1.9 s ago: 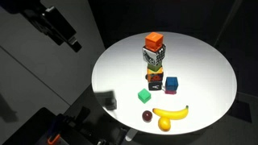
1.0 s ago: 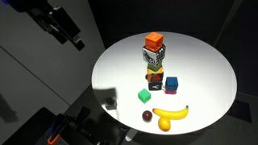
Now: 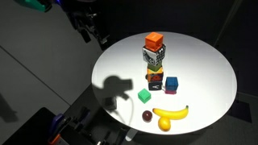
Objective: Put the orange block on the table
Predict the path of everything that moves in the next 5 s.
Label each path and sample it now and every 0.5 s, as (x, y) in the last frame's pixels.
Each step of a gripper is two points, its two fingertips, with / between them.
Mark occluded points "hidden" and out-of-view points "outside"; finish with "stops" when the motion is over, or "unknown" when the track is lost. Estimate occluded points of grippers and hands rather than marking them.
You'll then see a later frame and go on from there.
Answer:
orange block: (154, 41) (154, 41) (154, 41) (154, 41) (154, 41) (154, 41) (154, 41) (154, 41) (152, 42) (146, 38) (139, 31)
gripper: (105, 50)/(90, 43) (116, 47)/(101, 39) (126, 42)/(110, 35) (137, 39)/(121, 34) (151, 37)/(135, 32) (162, 36)/(144, 31) (164, 36)/(146, 32) (162, 39)/(145, 35) (158, 42)/(148, 39) (152, 37)/(143, 34) (146, 29)/(136, 27)

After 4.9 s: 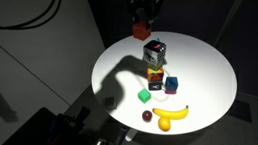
orange block: (142, 31) (133, 30) (125, 33) (122, 38) (124, 44) (124, 47) (124, 47) (123, 50) (122, 53) (122, 58) (122, 63)
gripper: (148, 30)/(138, 28) (139, 28)/(129, 26) (130, 31)/(122, 30) (127, 37)/(119, 36) (128, 43)/(121, 42) (128, 46)/(121, 44) (128, 46)/(121, 45) (127, 48)/(120, 46) (125, 52)/(118, 50) (125, 57)/(119, 56) (125, 62)/(119, 61)

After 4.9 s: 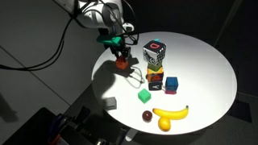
orange block: (122, 63) (121, 65) (121, 69) (121, 73) stops
gripper: (125, 62)/(119, 60) (125, 64)/(119, 62) (124, 68)/(118, 67) (124, 71)/(118, 70) (126, 71)/(119, 71) (128, 70)/(117, 70) (129, 67)/(117, 67) (130, 62)/(118, 61) (130, 53)/(118, 52) (125, 51)/(113, 50) (118, 53)/(106, 52)

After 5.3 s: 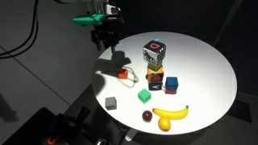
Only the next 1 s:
gripper: (114, 53)/(101, 51) (108, 50)/(95, 48) (106, 46)/(92, 43)

